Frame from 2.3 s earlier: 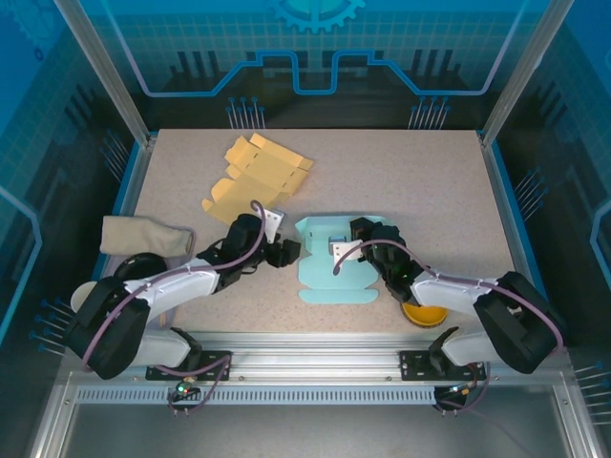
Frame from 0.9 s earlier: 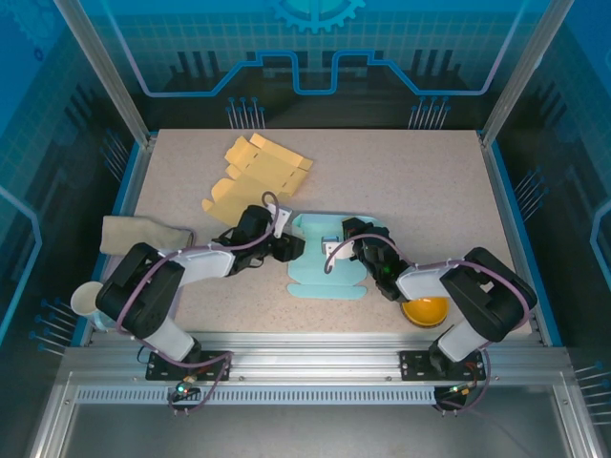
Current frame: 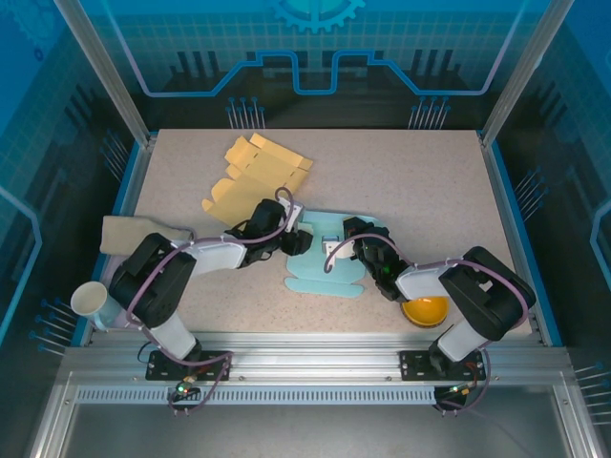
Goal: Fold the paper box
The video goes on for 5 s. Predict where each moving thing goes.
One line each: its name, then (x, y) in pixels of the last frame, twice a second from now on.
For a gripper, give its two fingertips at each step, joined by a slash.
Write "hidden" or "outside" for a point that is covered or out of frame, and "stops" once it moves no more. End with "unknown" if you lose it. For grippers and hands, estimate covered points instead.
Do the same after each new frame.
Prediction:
light teal paper box: (330, 250) (331, 248) (330, 246) (327, 243) (320, 243) (319, 244) (317, 244) (317, 245) (322, 248) (327, 254) (321, 258)
robot's left gripper: (292, 230)/(308, 237) (296, 224)/(312, 232) (298, 221)/(310, 227) (293, 217)/(305, 220) (291, 218)/(303, 219) (292, 220)/(299, 221) (287, 220)/(296, 221) (283, 222)/(296, 222) (272, 229)/(297, 232) (271, 222)/(298, 227) (283, 211)/(309, 215)

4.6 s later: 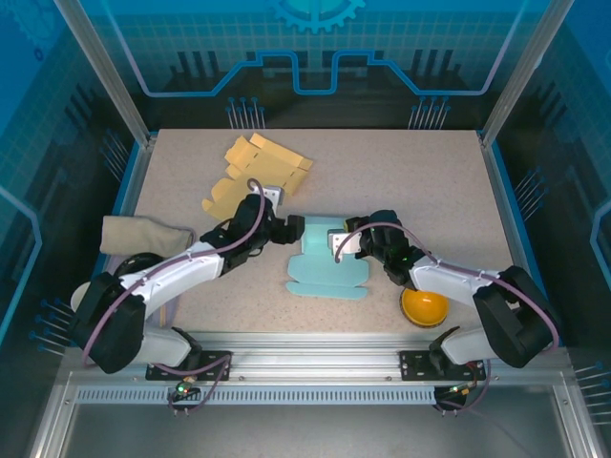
light teal paper box: (327, 256) (320, 259) (319, 260) (316, 256) (316, 258) (316, 260) (316, 261) (317, 262) (316, 262) (313, 259) (308, 251)
robot's left gripper: (271, 216)/(299, 220) (286, 218)/(310, 223) (290, 224)/(308, 226) (283, 223)/(301, 224) (283, 227)/(302, 228) (283, 228)/(302, 229) (286, 230)/(304, 231) (277, 232)/(301, 238) (279, 252)/(294, 256) (283, 236)/(288, 236) (275, 238)/(278, 238)
robot's right gripper: (346, 223)/(346, 223) (336, 225)/(336, 225) (342, 232)/(342, 225) (370, 203)/(378, 196) (348, 219)/(358, 219) (340, 227)/(351, 228) (334, 231)/(344, 233) (339, 230)/(345, 232) (339, 230)/(345, 231) (345, 226)/(354, 228) (345, 224)/(354, 226)

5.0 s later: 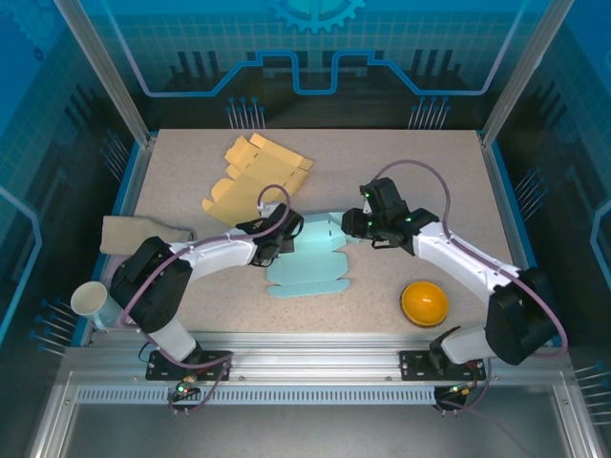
light teal paper box: (307, 251) (309, 247) (309, 247) (308, 249) (308, 250) (304, 253) (299, 255) (302, 253) (312, 249) (322, 244) (326, 240)
robot's left gripper: (274, 238)/(278, 238) (273, 239)/(277, 238) (274, 239)/(277, 239) (276, 239)/(279, 238) (274, 237)/(277, 236) (273, 231)/(276, 231) (273, 229)/(276, 229) (276, 230)/(280, 230) (281, 228)/(284, 228) (287, 226)/(290, 226) (289, 224)/(293, 224)
robot's right gripper: (346, 223)/(355, 225) (342, 232)/(351, 234) (332, 232)/(339, 233) (319, 240)/(326, 241) (362, 203)/(372, 200) (357, 235)/(361, 225) (340, 248)/(342, 238) (334, 239)/(337, 231) (334, 227)/(340, 219) (338, 215)/(346, 208) (341, 212)/(351, 205)

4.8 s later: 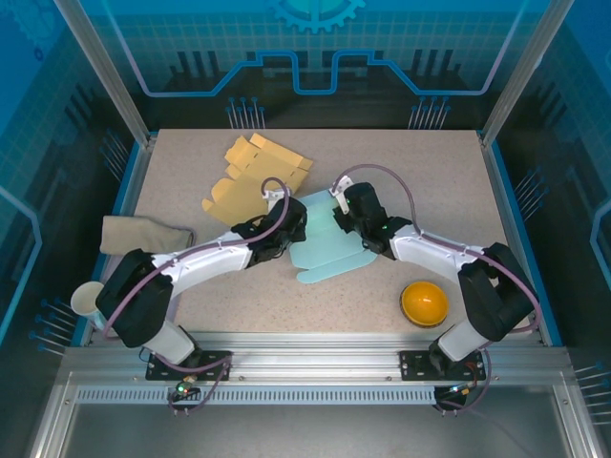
light teal paper box: (327, 239) (324, 244) (322, 248) (321, 250) (320, 253) (317, 255) (314, 254) (315, 249) (319, 247) (327, 245) (334, 243)
robot's left gripper: (291, 222)/(294, 222) (290, 229)/(294, 229) (286, 234)/(290, 234) (286, 235)/(289, 235) (289, 231)/(293, 231) (290, 228)/(294, 229) (285, 230)/(289, 230) (281, 232)/(284, 232) (287, 232)/(290, 232) (289, 229)/(292, 229) (295, 226)/(299, 226)
robot's right gripper: (342, 206)/(352, 200) (344, 223)/(355, 214) (346, 222)/(357, 214) (359, 214)/(372, 203) (370, 221)/(381, 208) (348, 236)/(354, 221) (337, 231)/(344, 219) (331, 218)/(339, 210) (336, 212)/(346, 205) (346, 211)/(358, 203) (355, 207)/(369, 202)

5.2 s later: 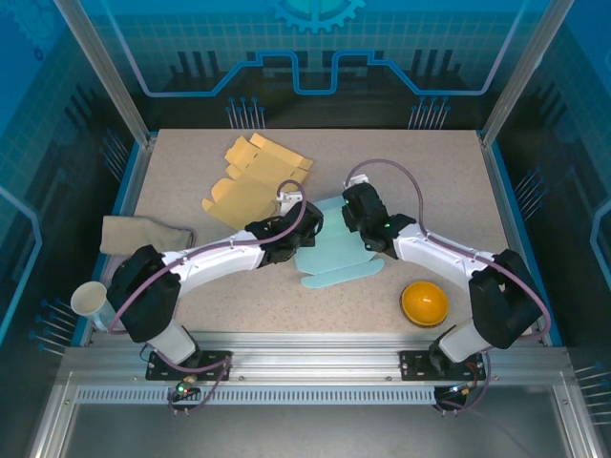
light teal paper box: (335, 242) (331, 245) (324, 249) (319, 251) (314, 252) (310, 253) (317, 251) (321, 251) (308, 252) (304, 250) (304, 249)
robot's left gripper: (296, 225)/(300, 225) (295, 227)/(299, 227) (291, 229)/(295, 229) (285, 232)/(289, 232) (279, 233)/(283, 233) (278, 235)/(282, 235) (282, 233)/(287, 233) (286, 233)/(290, 233) (277, 235)/(282, 235) (275, 236)/(281, 236) (272, 235)/(284, 234)
robot's right gripper: (356, 207)/(371, 202) (354, 216)/(370, 210) (348, 221)/(367, 214) (343, 229)/(366, 217) (337, 231)/(360, 223) (332, 236)/(354, 229) (340, 228)/(360, 222) (342, 228)/(364, 222) (333, 234)/(355, 227) (331, 223)/(354, 218) (335, 219)/(358, 212)

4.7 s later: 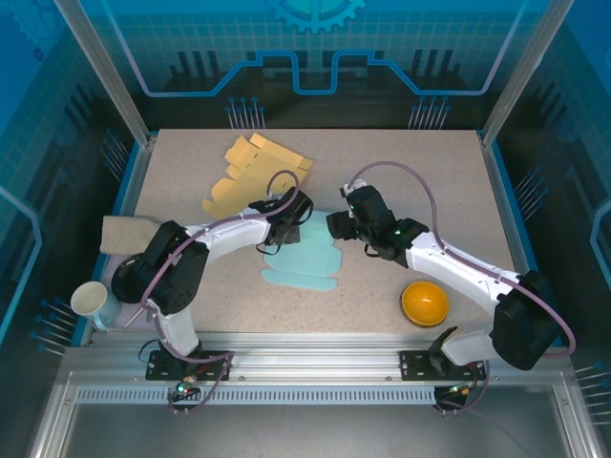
light teal paper box: (304, 249) (304, 249) (304, 248) (305, 245) (309, 243) (309, 243) (309, 244) (322, 235) (337, 226) (345, 220) (351, 216)
robot's left gripper: (277, 234)/(283, 234) (271, 231)/(285, 230) (270, 215)/(283, 213) (278, 213)/(284, 212) (281, 214)/(285, 213) (271, 212)/(284, 209) (246, 242)/(261, 240) (246, 254)/(261, 250) (285, 267)/(304, 259) (305, 258)/(319, 247) (319, 235)/(321, 234)
robot's right gripper: (334, 218)/(358, 211) (335, 221)/(357, 214) (330, 215)/(348, 213) (332, 217)/(344, 217) (335, 217)/(346, 218) (331, 209)/(349, 200) (300, 214)/(311, 198) (316, 206)/(330, 197) (344, 195)/(360, 193) (351, 194)/(367, 193) (358, 193)/(373, 194)

